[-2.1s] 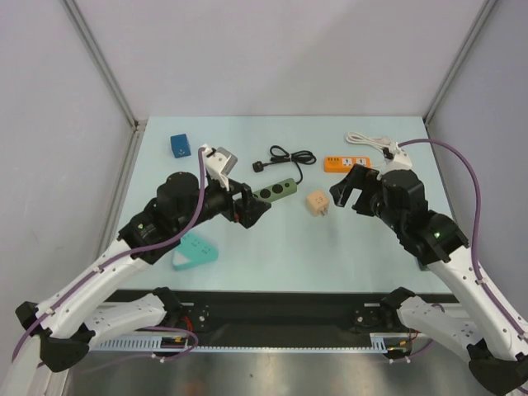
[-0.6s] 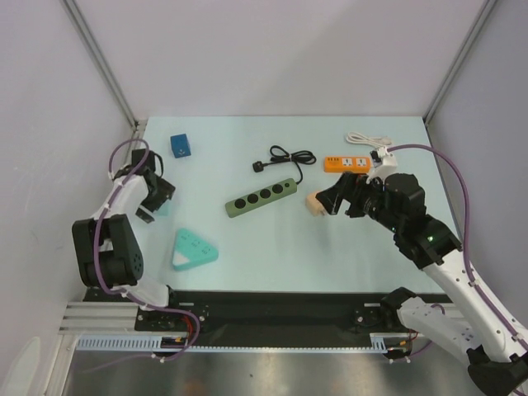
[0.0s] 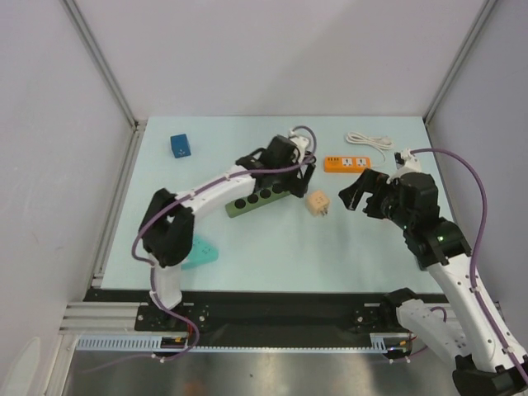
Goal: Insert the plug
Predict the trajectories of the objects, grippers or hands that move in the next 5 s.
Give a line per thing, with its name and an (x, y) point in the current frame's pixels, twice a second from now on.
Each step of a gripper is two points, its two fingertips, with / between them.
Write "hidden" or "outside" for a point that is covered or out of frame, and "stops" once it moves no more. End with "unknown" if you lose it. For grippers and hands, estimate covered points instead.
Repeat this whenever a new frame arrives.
peach cube plug adapter: (318, 203) (318, 203) (321, 204) (323, 206) (323, 207) (323, 208) (324, 209) (328, 199) (313, 142) (290, 137) (281, 147)
robot's left gripper: (283, 179)/(306, 190) (297, 194)/(316, 211) (302, 194)/(320, 211) (312, 220)/(328, 230) (313, 185)/(325, 208) (314, 188)/(315, 213) (322, 197)/(320, 222) (329, 197)/(335, 209) (313, 147)/(316, 136) (293, 141)/(290, 124) (285, 153)/(282, 136)
robot's right gripper: (341, 192)/(367, 198) (350, 189)/(376, 195) (352, 189)/(379, 194) (357, 192)/(384, 197) (360, 195)/(388, 199) (371, 190)/(400, 194) (374, 192)/(404, 195) (372, 188)/(401, 192) (348, 155)/(379, 155) (281, 174)/(314, 155) (273, 157)/(307, 140)

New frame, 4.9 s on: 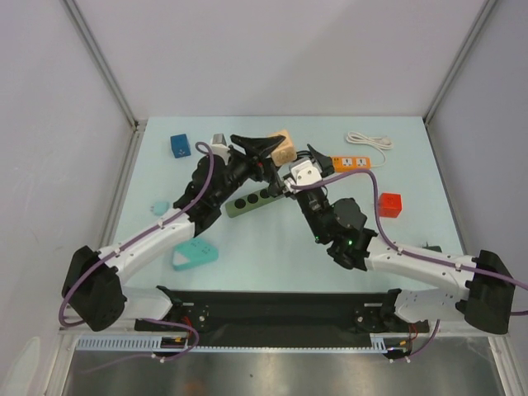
peach cube plug adapter: (281, 148) (276, 145) (276, 147) (280, 145) (297, 138) (310, 145) (324, 155) (322, 166) (304, 179) (245, 213) (224, 227)
teal triangular power strip: (193, 252) (193, 252) (193, 252) (193, 252) (193, 252) (193, 252) (193, 252) (195, 251) (207, 255) stops
robot's left gripper: (286, 154)/(283, 138) (282, 153)/(279, 137) (280, 155)/(278, 138) (279, 155)/(277, 138) (274, 178)/(270, 154) (202, 222)/(209, 193) (163, 247)/(163, 247) (173, 241)/(173, 241) (215, 231)/(215, 231) (160, 198)/(161, 198) (178, 236)/(178, 236)
robot's right gripper: (273, 162)/(307, 144) (267, 156)/(299, 136) (266, 161)/(296, 140) (264, 150)/(282, 140) (278, 148)/(298, 134) (308, 152)/(328, 142) (311, 163)/(330, 151) (311, 172)/(329, 159) (296, 188)/(311, 173) (237, 220)/(242, 202) (224, 244)/(223, 227)

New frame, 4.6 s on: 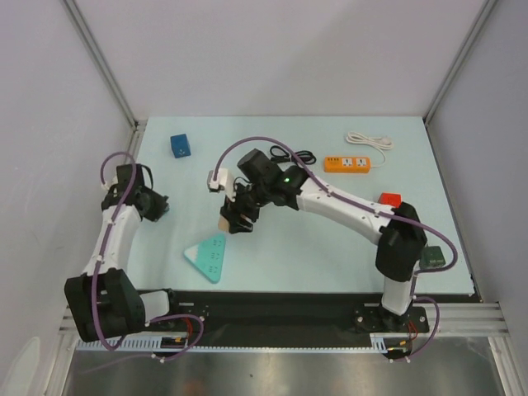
peach cube plug adapter: (229, 223) (223, 229) (217, 235) (216, 237) (214, 237) hidden hidden hidden (212, 234) stops
robot's left gripper: (167, 209)/(167, 209) (178, 241)/(178, 241) (177, 244)/(177, 244) (178, 244)/(178, 244) (180, 244)/(180, 244) (181, 247)/(181, 247) (181, 247)/(181, 247) (180, 245)/(180, 245) (178, 243)/(178, 243) (178, 245)/(178, 245) (180, 248)/(180, 248)
robot's right gripper: (231, 230)/(233, 212) (222, 247)/(221, 230) (220, 246)/(220, 229) (220, 248)/(222, 231) (218, 247)/(221, 231) (216, 247)/(221, 230) (211, 246)/(216, 229) (211, 245)/(217, 229) (208, 244)/(215, 228) (209, 245)/(220, 226) (213, 234)/(224, 213)

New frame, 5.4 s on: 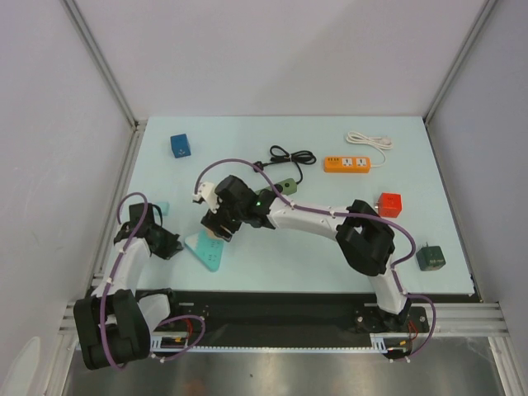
teal triangular power strip: (207, 247) (207, 247) (207, 247) (206, 247) (204, 247) (202, 247) (200, 247) stops
robot's left gripper: (180, 248)/(180, 248) (170, 235)/(175, 227) (181, 236)/(183, 232) (182, 238)/(184, 235) (181, 238)/(183, 235) (181, 238)/(184, 235) (177, 218)/(177, 218) (179, 228)/(179, 228) (169, 213)/(180, 202) (192, 199)/(219, 195) (206, 193)/(231, 195)
robot's right gripper: (217, 234)/(225, 216) (214, 229)/(222, 209) (219, 214)/(219, 214) (218, 223)/(218, 223) (222, 226)/(222, 226) (220, 228)/(220, 227) (212, 204)/(212, 204) (212, 229)/(212, 229) (238, 197)/(247, 191) (357, 179)/(386, 187) (374, 199)/(402, 207)

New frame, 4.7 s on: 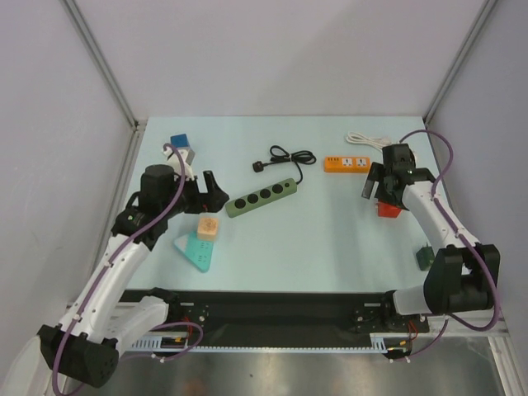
red cube plug adapter: (389, 205) (389, 205) (352, 212) (323, 222) (314, 229) (314, 229) (316, 229) (315, 229) (298, 213) (285, 224) (279, 232)
robot's left gripper: (201, 196)/(227, 196) (210, 194)/(234, 197) (222, 197)/(242, 201) (244, 204)/(261, 216) (260, 208)/(279, 225) (306, 213)/(318, 238) (309, 215)/(319, 239) (309, 222)/(315, 238) (293, 194)/(298, 213) (280, 219)/(281, 239) (277, 221)/(278, 242)
robot's right gripper: (370, 196)/(399, 205) (377, 204)/(402, 210) (360, 202)/(377, 204) (315, 224)/(331, 222) (309, 220)/(336, 218) (364, 178)/(389, 187) (360, 178)/(383, 188) (356, 178)/(374, 190) (334, 182)/(346, 173) (305, 231)/(300, 198) (279, 244)/(279, 216)

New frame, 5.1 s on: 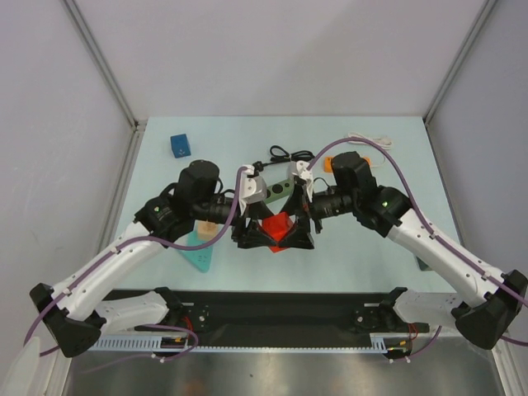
red cube plug adapter: (278, 232) (277, 231) (280, 226) (283, 222) (285, 217) (268, 224) (229, 237) (212, 246) hidden hidden (196, 252)
robot's left gripper: (277, 222)/(278, 242) (276, 221)/(277, 241) (280, 218)/(280, 239) (281, 211)/(284, 236) (246, 186)/(261, 193) (166, 230)/(166, 230) (166, 244)/(166, 244) (174, 245)/(174, 245) (159, 240)/(159, 240) stops
robot's right gripper: (278, 244)/(278, 216) (275, 248)/(275, 221) (274, 248)/(272, 222) (277, 243)/(277, 223) (279, 234)/(284, 216) (266, 237)/(273, 221) (229, 249)/(234, 231) (208, 259)/(212, 240) (205, 260)/(212, 243) (203, 263)/(211, 245) (202, 266)/(210, 249)

